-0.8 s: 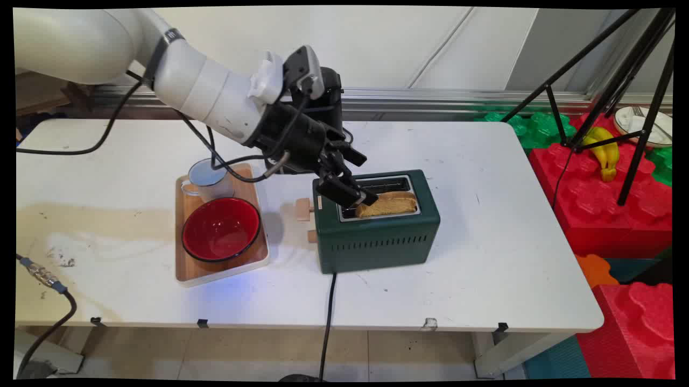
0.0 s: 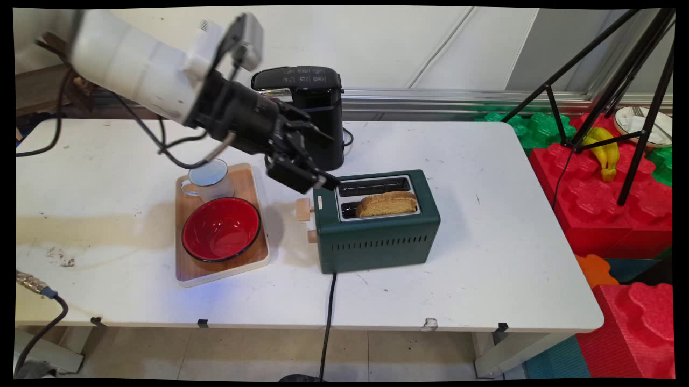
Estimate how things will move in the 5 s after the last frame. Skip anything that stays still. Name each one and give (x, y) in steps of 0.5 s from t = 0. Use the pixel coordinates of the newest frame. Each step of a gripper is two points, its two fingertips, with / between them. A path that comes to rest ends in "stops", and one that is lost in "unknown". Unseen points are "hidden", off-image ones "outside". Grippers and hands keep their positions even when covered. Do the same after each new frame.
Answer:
beige toaster lever: (303, 210) (303, 210) (303, 210) (303, 210) (303, 210) (303, 210) (303, 210) (303, 210) (304, 212) (305, 218) (306, 224)
black robot gripper: (336, 184)/(333, 140) (305, 176)/(303, 133) (282, 184)/(283, 142) (266, 195)/(268, 154) (272, 203)/(272, 165) (281, 205)/(281, 177) (290, 202)/(291, 192) (298, 203)/(299, 198) (305, 207)/(307, 203) (304, 217)/(306, 212) (304, 225)/(305, 220)

